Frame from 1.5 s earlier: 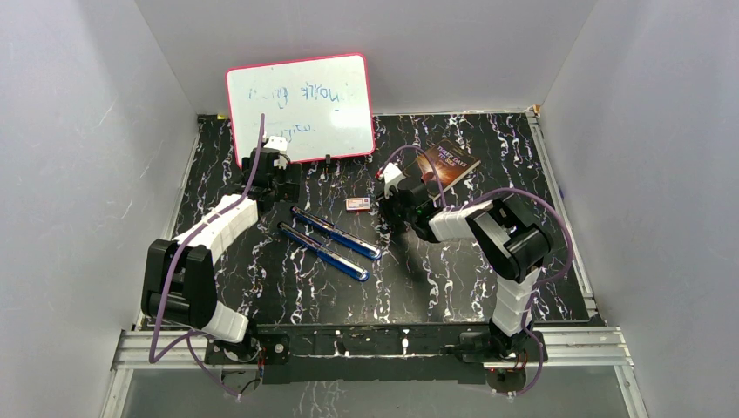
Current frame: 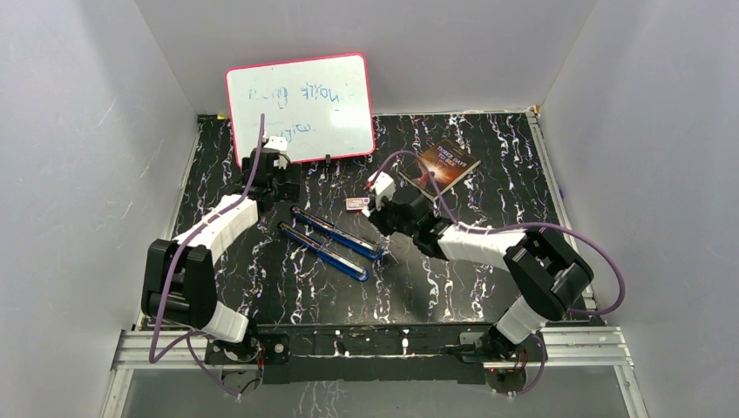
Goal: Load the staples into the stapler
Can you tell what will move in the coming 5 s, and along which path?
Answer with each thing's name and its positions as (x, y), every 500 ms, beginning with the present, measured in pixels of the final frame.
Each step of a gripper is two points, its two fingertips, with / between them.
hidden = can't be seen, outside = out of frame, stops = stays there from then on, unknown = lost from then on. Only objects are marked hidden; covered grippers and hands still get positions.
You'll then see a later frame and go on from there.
robot's right gripper: (369, 218)/(371, 216) (354, 239)/(356, 236) (357, 238)/(359, 235) (357, 238)/(359, 236) (358, 241)/(360, 239) (357, 241)/(359, 239) (358, 241)/(360, 239) (356, 240)/(358, 238) (357, 241)/(358, 238) stops

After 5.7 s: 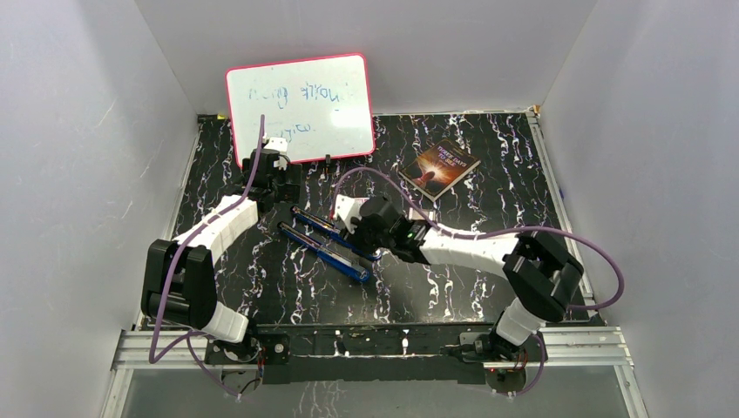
robot's right gripper: (351, 242)/(357, 231) (356, 248)/(362, 234) (357, 252)/(363, 237) (358, 248)/(362, 237) (358, 245)/(360, 238) (355, 244)/(358, 238) (355, 240)/(356, 237) (372, 220)/(374, 218) (384, 218)/(386, 217) stops

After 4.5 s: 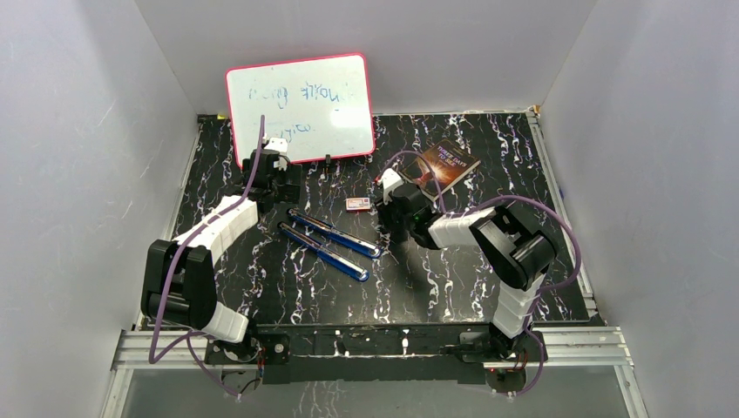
robot's right gripper: (380, 217)/(388, 212) (381, 219)/(387, 215) (384, 217)/(386, 216) (364, 220)/(366, 218) (353, 232)/(355, 230) stops

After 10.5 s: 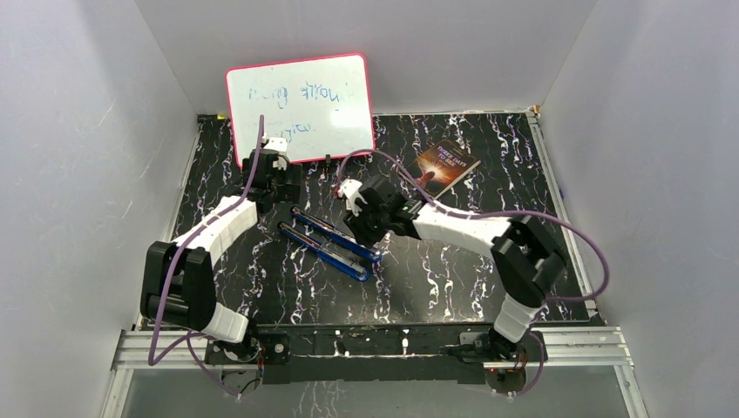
robot's left gripper: (259, 188)/(292, 191) (259, 185)/(293, 185) (270, 207)/(299, 193) (277, 227)/(303, 210) (289, 253)/(310, 234) (300, 243)/(309, 231) (300, 231)/(304, 229) (308, 229)/(321, 230) (311, 235)/(330, 239) (307, 229)/(329, 231) (292, 229)/(313, 217)
robot's right gripper: (357, 241)/(365, 231) (358, 242)/(366, 232) (351, 269)/(357, 258) (355, 272)/(359, 266) (351, 271)/(354, 267) (347, 274)/(350, 271) (345, 271)/(348, 267) (342, 263)/(345, 259) (343, 260)/(345, 256) (344, 261)/(347, 256) (359, 249)/(369, 234)

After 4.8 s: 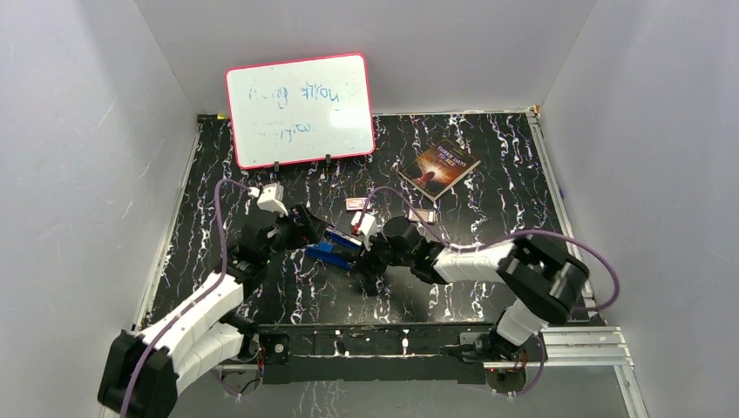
blue stapler: (337, 234) (337, 234) (338, 237) (339, 237) (339, 237) (339, 234) (342, 233) (348, 234) (353, 235) (358, 236) (361, 236)
robot's left gripper: (303, 226)/(326, 222) (296, 229)/(316, 217) (297, 225)/(316, 213) (298, 224)/(317, 212) (298, 224)/(317, 212) (305, 224)/(321, 209) (321, 209)/(328, 199) (324, 202)/(329, 201) (332, 213)/(348, 218) (331, 218)/(354, 227) (315, 216)/(343, 223)
robot's right gripper: (351, 267)/(358, 254) (369, 245)/(378, 233) (363, 245)/(371, 234) (362, 247)/(369, 237) (365, 249)/(367, 246) (358, 245)/(360, 242) (356, 244)/(359, 242) (355, 244)/(358, 242) (355, 246)/(358, 243) (358, 242)/(361, 239) (365, 239)/(371, 230)

